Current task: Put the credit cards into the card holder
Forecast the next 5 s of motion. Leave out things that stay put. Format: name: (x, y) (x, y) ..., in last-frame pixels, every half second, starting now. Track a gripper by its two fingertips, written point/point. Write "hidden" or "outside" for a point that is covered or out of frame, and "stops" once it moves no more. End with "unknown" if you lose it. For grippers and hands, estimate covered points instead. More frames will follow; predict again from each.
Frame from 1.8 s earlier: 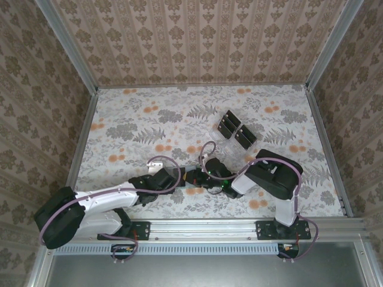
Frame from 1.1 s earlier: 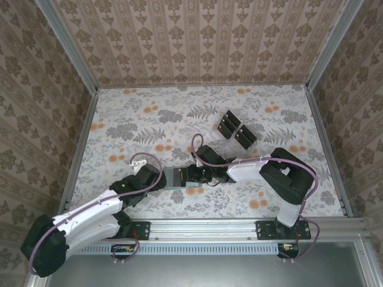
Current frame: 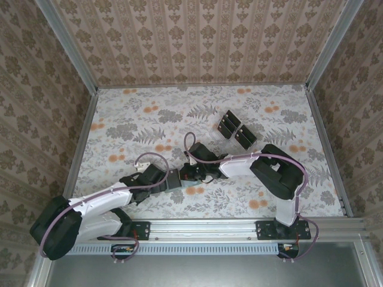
robot's left gripper: (139, 184)/(160, 181) (139, 184)/(160, 181) (139, 183)/(160, 179) (138, 179)/(159, 174) (139, 179)/(160, 175) (143, 175)/(164, 172) (148, 172)/(169, 170) (153, 174)/(173, 174) (158, 175)/(177, 177) (158, 176)/(178, 179) (156, 177)/(176, 180)
robot's right gripper: (180, 177)/(180, 177) (178, 178)/(178, 178) (176, 170)/(182, 170) (181, 168)/(188, 166) (185, 172)/(193, 169) (185, 173)/(193, 171) (179, 173)/(187, 173) stops

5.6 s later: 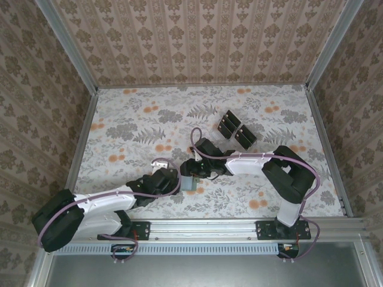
robot's left gripper: (155, 178)/(175, 180) (156, 176)/(176, 179) (156, 178)/(177, 181) (157, 179)/(177, 182) (157, 179)/(177, 181) (156, 179)/(177, 181) (156, 179)/(177, 181) (156, 179)/(177, 181) (151, 175)/(172, 176) (145, 177)/(165, 176) (143, 177)/(163, 176)
robot's right gripper: (181, 173)/(189, 174) (176, 173)/(184, 174) (173, 174)/(181, 175) (173, 174)/(181, 174) (182, 170)/(190, 171) (181, 174)/(189, 175) (181, 175)/(189, 177) (179, 174)/(186, 176) (171, 171)/(179, 173) (162, 173)/(170, 173) (164, 160)/(172, 160)

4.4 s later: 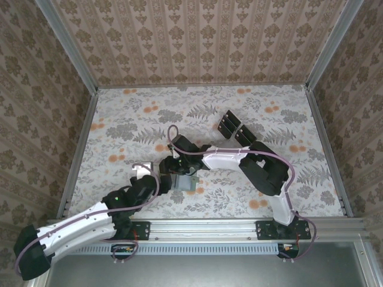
black credit card: (224, 130) (224, 130) (224, 130) (224, 130) (224, 130) (223, 129) (220, 127) (217, 125) (218, 131) (220, 144) (220, 149)
robot's left gripper: (146, 176)/(166, 175) (143, 177)/(164, 177) (140, 174)/(161, 172) (142, 171)/(163, 169) (142, 171)/(163, 169) (143, 171)/(164, 169) (144, 171)/(165, 169) (145, 171)/(165, 169) (149, 174)/(169, 173) (156, 177)/(176, 177) (162, 180)/(182, 181)
robot's right gripper: (161, 171)/(169, 172) (160, 169)/(168, 168) (207, 133)/(217, 133) (221, 129)/(228, 126) (223, 129)/(230, 126) (224, 130)/(227, 128) (223, 130)/(223, 130) (222, 126)/(222, 126) (219, 127)/(219, 127) (222, 145)/(222, 145) (223, 148)/(223, 148)

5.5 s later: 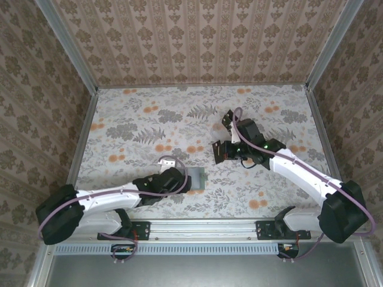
black credit card: (218, 152) (194, 172) (191, 177) (197, 170) (198, 166) (195, 168) (190, 171) (187, 171) (188, 172) (189, 174) (189, 176)
robot's left gripper: (166, 177)/(187, 178) (149, 175)/(171, 174) (146, 174)/(168, 175) (149, 174)/(170, 176) (153, 172)/(174, 174) (151, 174)/(172, 177) stops
robot's right gripper: (219, 151)/(219, 151) (196, 171)/(196, 171) (191, 175)/(191, 175) (197, 169)/(197, 169) (200, 165)/(200, 165) (195, 167)/(195, 167) (192, 171)/(192, 171) (190, 171)/(190, 171) (190, 172)/(190, 172) stops

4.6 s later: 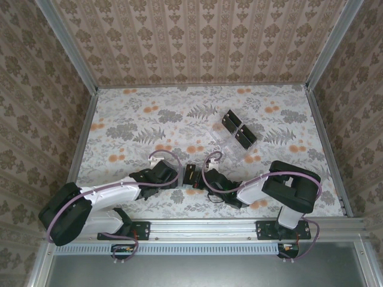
black credit card: (189, 175) (189, 176) (191, 173) (194, 171) (196, 169) (192, 168) (191, 170) (191, 172) (191, 174) stops
robot's right gripper: (192, 174)/(192, 174) (191, 175)/(191, 175) (192, 176)/(192, 176) (198, 173)/(198, 173) (199, 168)/(199, 168) (195, 165)/(195, 165) (192, 174)/(192, 174) (194, 172)/(194, 172) (193, 173)/(193, 173) stops

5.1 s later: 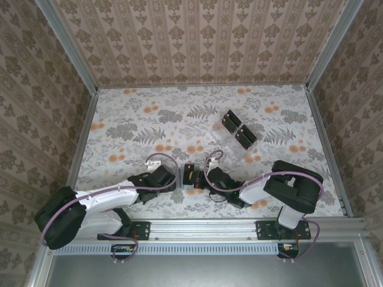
robot's right gripper: (191, 174)/(191, 174) (189, 174)/(189, 174) (188, 174)/(188, 174) (187, 175)/(187, 175) (187, 178)/(187, 178) stops

